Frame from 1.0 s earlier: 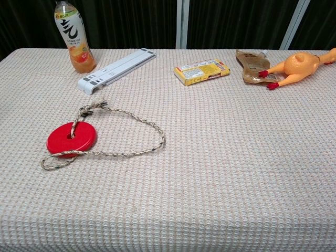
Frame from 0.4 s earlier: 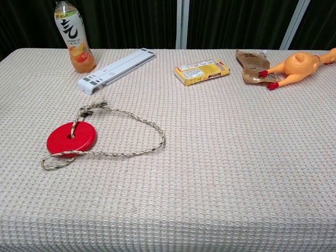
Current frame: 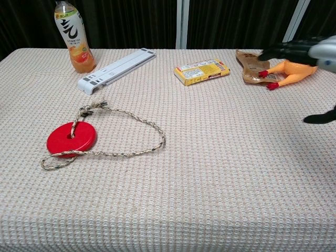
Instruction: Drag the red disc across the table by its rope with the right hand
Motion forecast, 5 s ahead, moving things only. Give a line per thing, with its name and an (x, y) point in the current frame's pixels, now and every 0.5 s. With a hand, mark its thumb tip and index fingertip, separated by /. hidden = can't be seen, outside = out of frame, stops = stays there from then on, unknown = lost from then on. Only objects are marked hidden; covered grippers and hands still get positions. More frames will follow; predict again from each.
red disc: (71, 139) (71, 139) (71, 139) (71, 139) (71, 139) (71, 139) (71, 139) (93, 137) (140, 131) (229, 125) (293, 123)
braided rope loop: (105, 134) (105, 134) (105, 134) (106, 134) (108, 135) (112, 136) (114, 133) (145, 125) (206, 111) (289, 113) (329, 119)
five-fingered robot hand: (304, 120)/(259, 58) (208, 132)/(153, 97) (191, 150)/(140, 123) (188, 156)/(140, 131) (187, 154)/(142, 131) (185, 152)/(147, 134) (180, 137)/(162, 130) (205, 115)/(202, 115) (267, 92)/(264, 90) outside outside

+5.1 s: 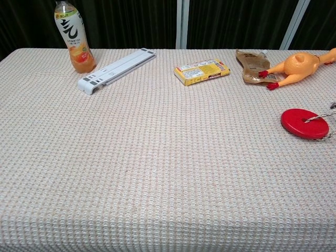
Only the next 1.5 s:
braided rope loop: (334, 120) (331, 119) (311, 100) (294, 104)

